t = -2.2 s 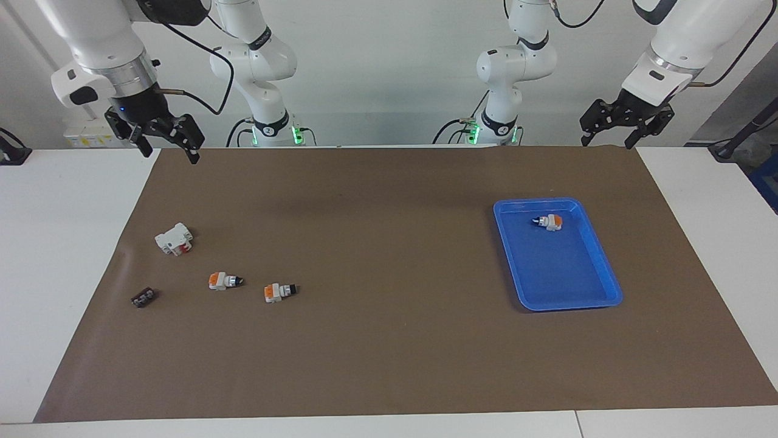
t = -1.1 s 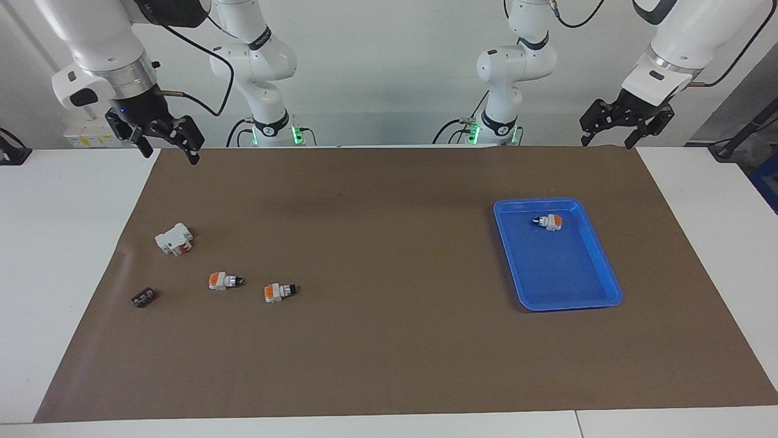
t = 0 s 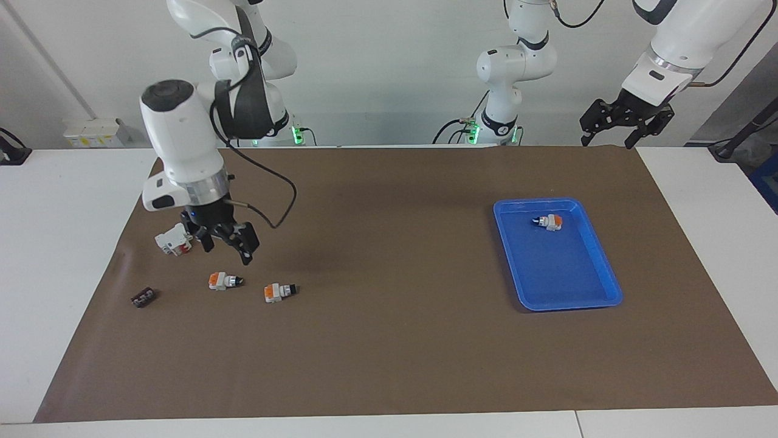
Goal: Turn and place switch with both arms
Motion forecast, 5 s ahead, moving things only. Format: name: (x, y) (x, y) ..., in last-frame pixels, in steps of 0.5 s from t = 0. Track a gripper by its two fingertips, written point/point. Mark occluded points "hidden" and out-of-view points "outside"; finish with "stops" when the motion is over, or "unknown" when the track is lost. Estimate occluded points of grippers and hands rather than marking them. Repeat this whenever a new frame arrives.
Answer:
white and orange switch with black knob: (280, 292) (280, 292) (280, 292) (280, 291) (279, 289) (279, 287) (282, 286) (289, 285) (343, 245) (408, 205) (438, 186)
robot's left gripper: (586, 143)/(627, 145) (586, 143)/(627, 145) (586, 143)/(627, 145) (586, 143)/(627, 145) (586, 143)/(627, 145) (586, 143)/(627, 145) (586, 143)/(627, 145) (586, 143)/(627, 144) (567, 141)/(606, 144) (500, 134)/(527, 139) (478, 141)/(491, 141)
robot's right gripper: (210, 249)/(246, 260) (256, 280)/(279, 301) (264, 275)/(276, 300) (266, 272)/(275, 298) (268, 279)/(275, 299) (276, 282)/(280, 297) (275, 283)/(279, 297) (286, 283)/(289, 294) (341, 242)/(342, 255) (408, 200)/(411, 212) (437, 186)/(441, 196)

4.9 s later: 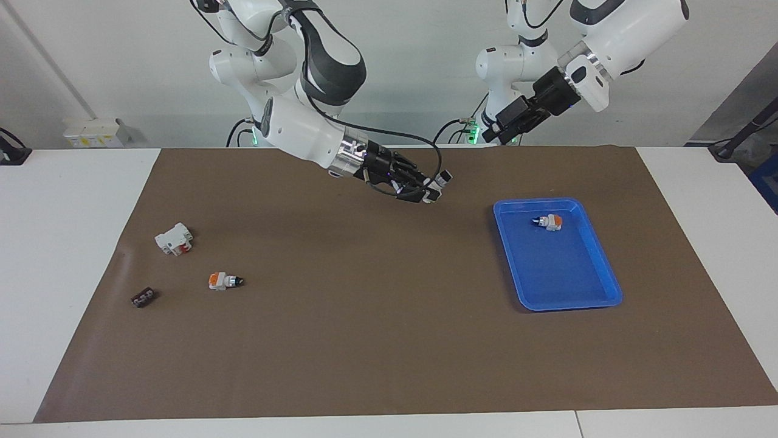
robot's left gripper: (485, 139)/(500, 141) (458, 151)/(467, 149) (464, 163)/(468, 162) (461, 169)/(465, 167) (458, 170)/(461, 169) stops

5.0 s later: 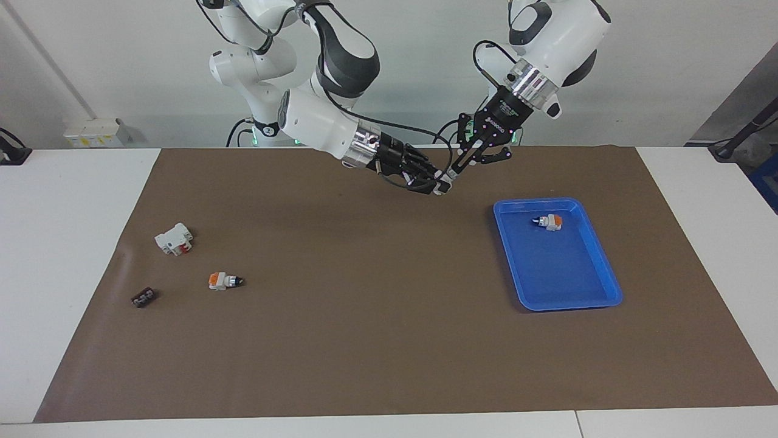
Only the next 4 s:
white and orange switch with black knob: (446, 180) (448, 182) (457, 189) (478, 192) (520, 197) (527, 195) (526, 194) (528, 204) (521, 215)
robot's left gripper: (459, 171)/(456, 168) (460, 171)/(456, 168) (469, 179)/(465, 177) (490, 183)/(488, 181) (533, 188)/(531, 185) (538, 185)/(539, 183) (530, 185)/(533, 183) (533, 199)/(536, 199) (524, 210)/(538, 211)
robot's right gripper: (444, 178)/(447, 189) (445, 178)/(448, 189) (431, 171)/(435, 190) (359, 201)/(373, 214) (261, 208)/(294, 217) (160, 172)/(201, 179) (163, 163)/(202, 170) stops

